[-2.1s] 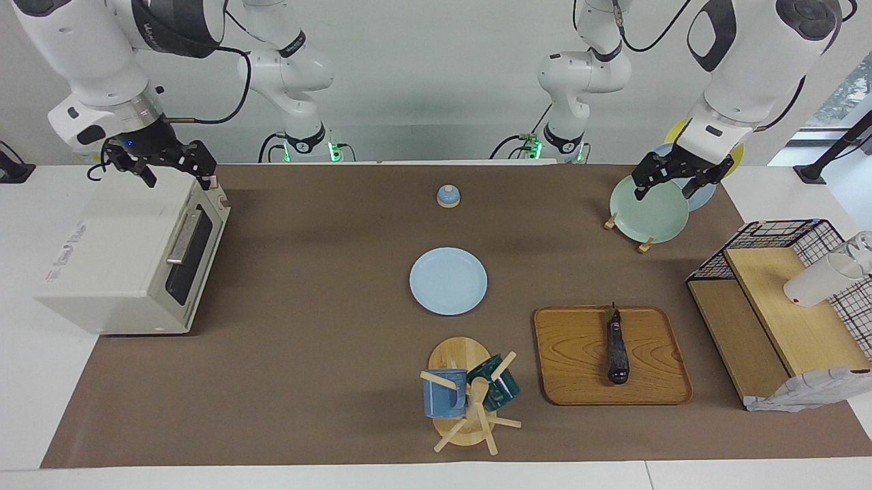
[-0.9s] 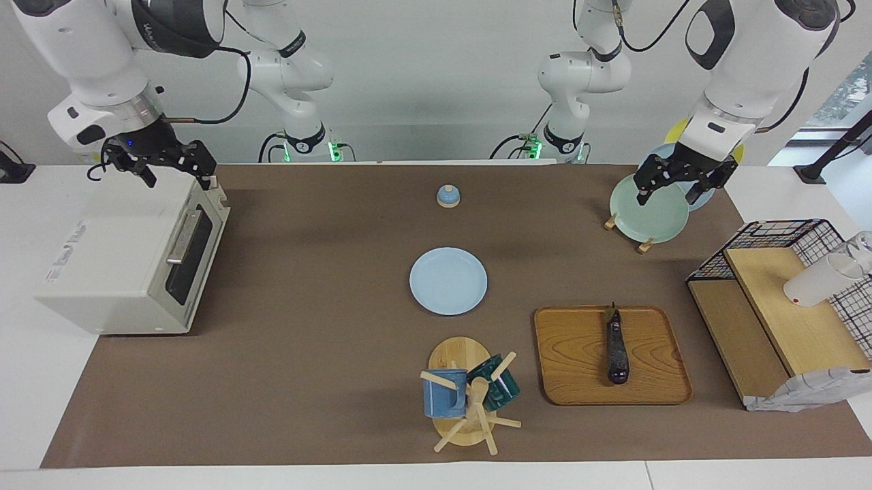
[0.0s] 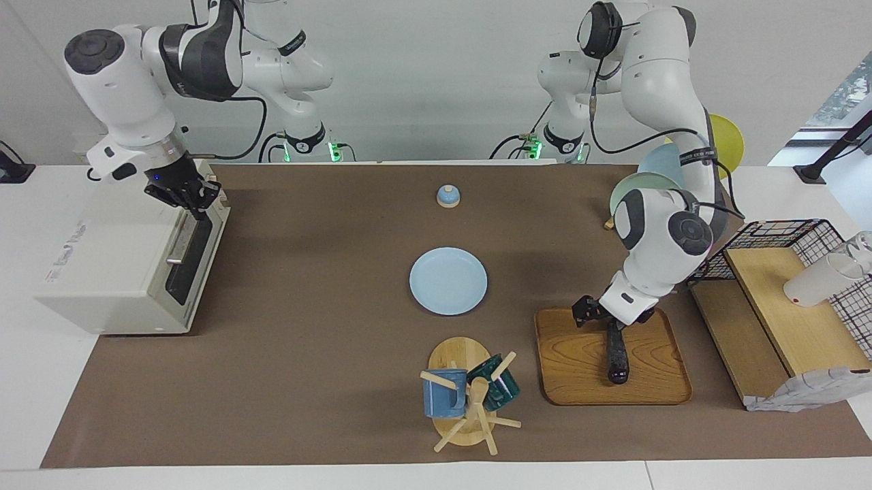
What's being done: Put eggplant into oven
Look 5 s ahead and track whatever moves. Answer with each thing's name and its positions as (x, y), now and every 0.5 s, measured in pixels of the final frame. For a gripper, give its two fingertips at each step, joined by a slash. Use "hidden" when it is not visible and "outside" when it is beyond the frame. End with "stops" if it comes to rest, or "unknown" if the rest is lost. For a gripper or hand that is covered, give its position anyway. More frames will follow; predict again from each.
dark purple eggplant: (617, 347) (619, 350) (621, 351) (621, 352) (617, 346) (589, 319) (502, 267) (454, 258) (453, 267) (452, 274) (454, 276)
oven door with glass window: (195, 255) (195, 255) (195, 255) (203, 257) (215, 263) (230, 272) stops
robot's left gripper: (581, 327)/(619, 330) (586, 329)/(624, 334) (593, 329)/(633, 334) (589, 333)/(626, 337) (600, 337)/(612, 338) (594, 303)/(606, 304) (477, 253)/(489, 253) (447, 254)/(458, 255) (448, 261)/(459, 262) (456, 260)/(491, 259) (581, 248)/(620, 248)
robot's right gripper: (199, 220)/(200, 220) (187, 235)/(187, 235) (189, 237)/(190, 237) (218, 244)/(218, 244) (258, 262)/(258, 262) (270, 272)/(270, 272) (277, 280)/(277, 280) (289, 280)/(290, 280) (284, 278)/(303, 282) (279, 275)/(316, 280) (312, 263)/(351, 265)

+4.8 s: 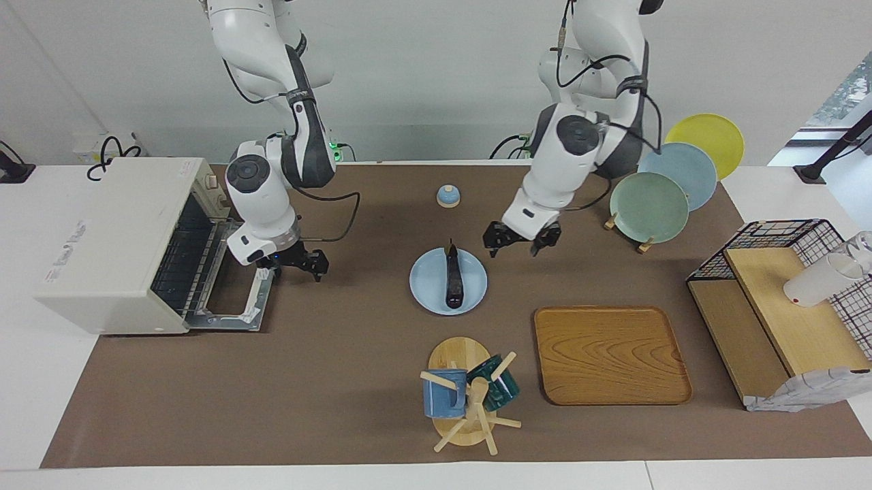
dark purple eggplant: (454, 276) (454, 276) (454, 276) (454, 276) (454, 276) (454, 276) (449, 272) (435, 271) (383, 265) (234, 264) (206, 267)
light blue plate: (448, 280) (448, 280) (448, 280) (448, 280) (448, 280) (448, 280) (444, 275) (431, 274) (377, 267) (231, 255) (206, 259)
robot's left gripper: (526, 253)/(564, 252) (618, 230)/(659, 230) (623, 209)/(666, 208) (621, 202)/(663, 201) (620, 199)/(663, 198) (624, 199)/(668, 198) (635, 199)/(679, 198) (636, 199)/(680, 198) (639, 198)/(683, 197) (642, 192)/(686, 191) (642, 192)/(686, 190)
robot's right gripper: (289, 273)/(326, 275) (360, 250)/(400, 252) (439, 255)/(477, 259) (466, 263)/(502, 266) (470, 270)/(504, 273) (472, 274)/(499, 276) (482, 277)/(483, 277) (450, 271)/(451, 271) (377, 269)/(378, 270) (274, 255)/(275, 256) (248, 256)/(249, 256)

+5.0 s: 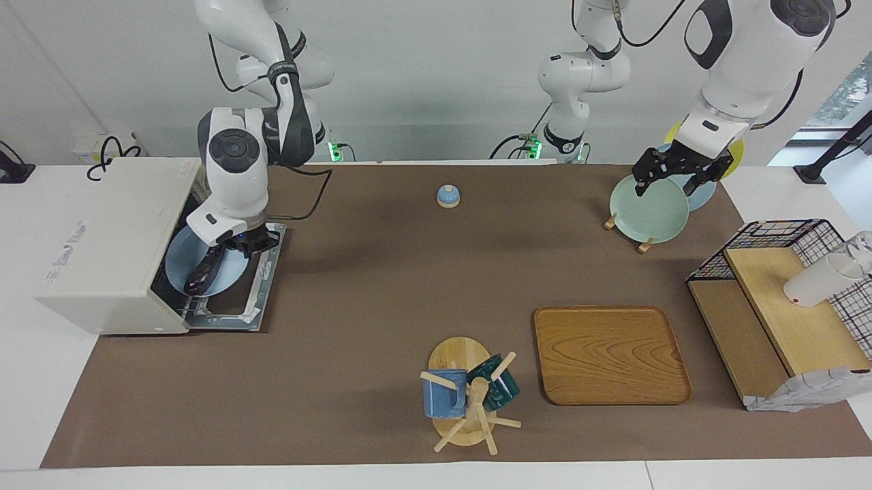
dark purple eggplant: (206, 267) (186, 265) (179, 261) (179, 258) (182, 257) (185, 257) (185, 257) (185, 257) (185, 257) (171, 253) hidden
light blue plate: (206, 259) (188, 259) (181, 257) (180, 254) (183, 253) (185, 253) (185, 253) (185, 253) (185, 253) (166, 252) (158, 252)
oven door with glass window: (234, 276) (234, 276) (234, 276) (234, 276) (234, 276) (234, 276) (234, 276) (234, 276) (234, 276) (215, 261) (195, 255)
robot's right gripper: (248, 256)/(249, 256) (226, 256)/(227, 256) (216, 254)/(217, 254) (210, 254)/(228, 255) (247, 254)/(264, 254) (284, 269)/(284, 269) (290, 273)/(290, 273) (279, 276)/(279, 276) (275, 273)/(276, 273) (238, 246)/(238, 246) (191, 227)/(192, 227)

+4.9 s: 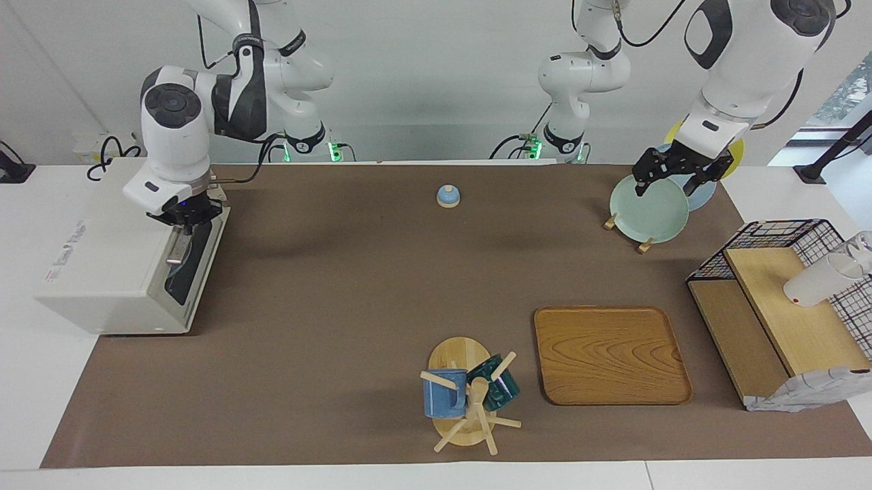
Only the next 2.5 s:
robot's right gripper: (189, 230)/(189, 230) (181, 180)/(201, 179) (163, 174)/(213, 172) stops

